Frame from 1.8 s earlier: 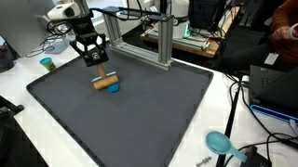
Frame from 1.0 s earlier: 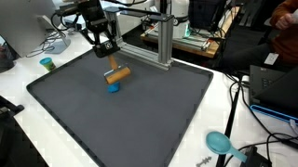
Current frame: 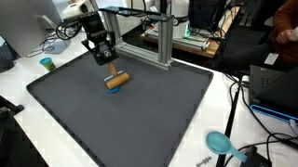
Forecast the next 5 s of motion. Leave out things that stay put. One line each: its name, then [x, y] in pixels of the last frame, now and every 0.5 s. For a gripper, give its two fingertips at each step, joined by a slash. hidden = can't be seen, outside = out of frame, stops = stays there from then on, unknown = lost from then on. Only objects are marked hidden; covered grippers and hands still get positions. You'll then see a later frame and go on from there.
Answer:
wooden roller with black grip block: [113, 71] [114, 72] [114, 73] [113, 69] [109, 56] [125, 18] [120, 19] [112, 28] [110, 22] [114, 16] [109, 22]
gripper: [104, 61]/[112, 57] [104, 62]/[113, 58] [105, 63]/[113, 59] [105, 64]/[114, 60] [98, 44]/[109, 41] outside outside [101, 10]/[115, 10] [99, 2]/[112, 4] outside [101, 2]/[111, 5]

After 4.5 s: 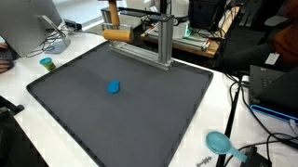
wooden roller with black grip block: [115, 16] [110, 22] [125, 27] [133, 25] [136, 22] [138, 22] [142, 24] [146, 24] [148, 24] stops
gripper: outside [102, 3]/[111, 5] [117, 13]/[125, 14] [126, 12]/[134, 13] [130, 5]/[138, 6] [131, 7]/[140, 8] [137, 12]/[145, 13] [141, 11]/[149, 12] [142, 9]/[151, 10] [143, 10]/[151, 11] [144, 10]/[154, 12]

